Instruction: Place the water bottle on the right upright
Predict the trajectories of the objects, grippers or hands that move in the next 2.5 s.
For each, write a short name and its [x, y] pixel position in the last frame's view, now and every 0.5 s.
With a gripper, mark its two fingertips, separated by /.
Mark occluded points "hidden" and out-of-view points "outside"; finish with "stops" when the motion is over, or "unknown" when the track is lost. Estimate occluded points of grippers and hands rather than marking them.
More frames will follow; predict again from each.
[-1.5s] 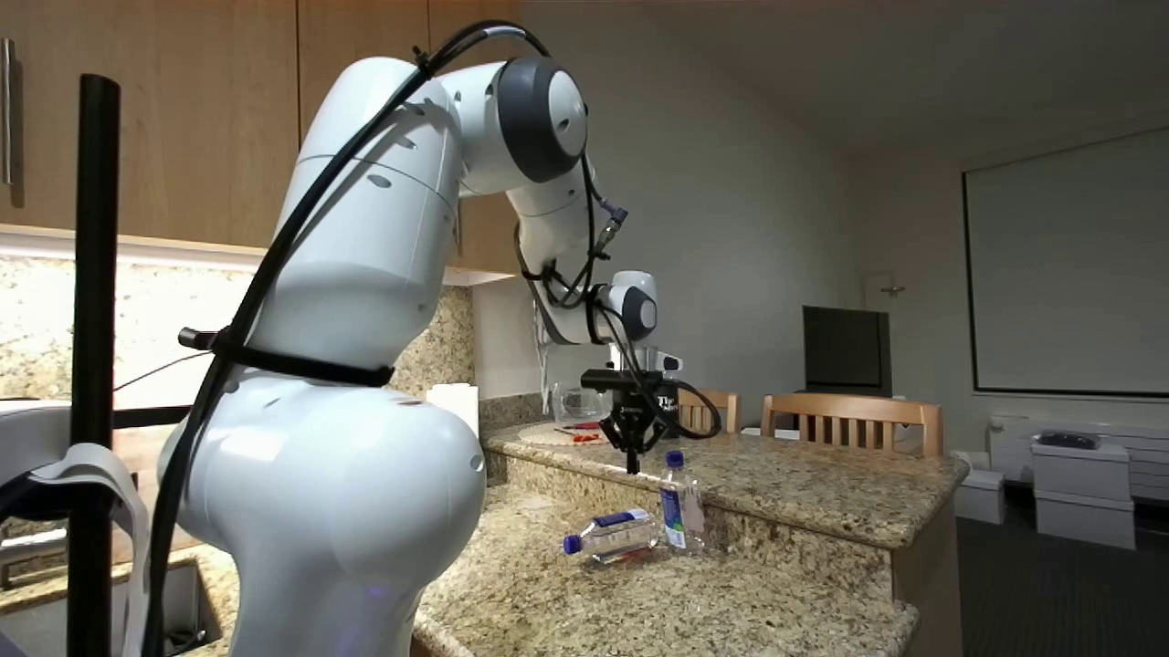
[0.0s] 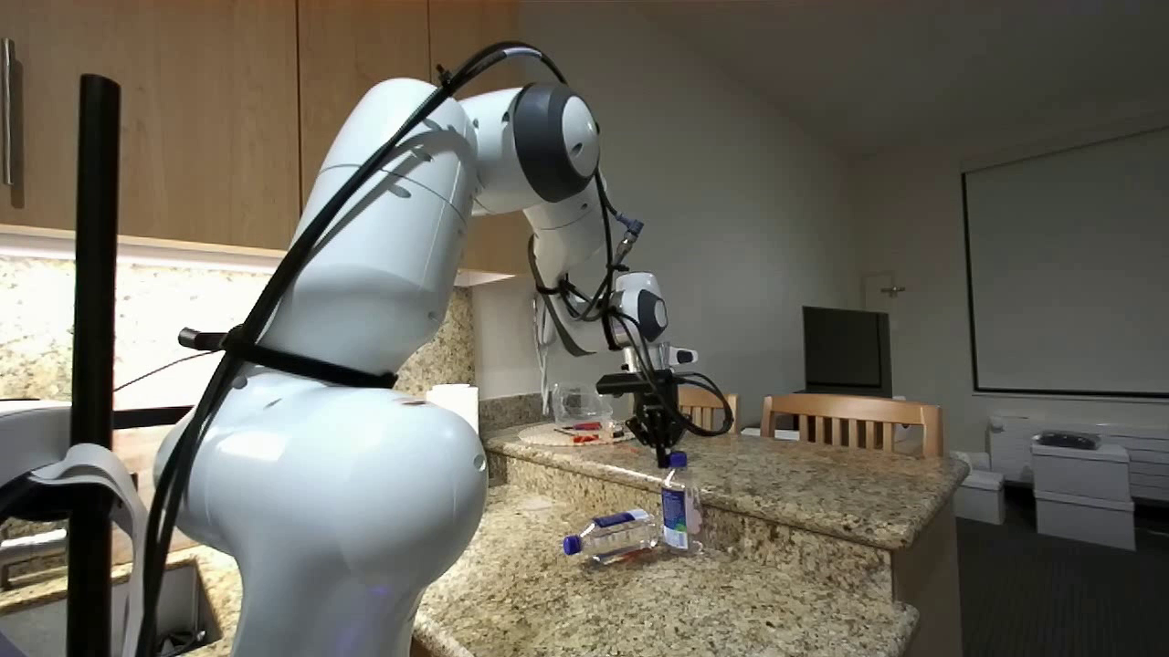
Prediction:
gripper: [668, 467]/[664, 466] [669, 465]/[666, 465] [673, 466]/[671, 466] [654, 460]/[651, 460] [613, 460]/[608, 459] [597, 452]/[568, 444]

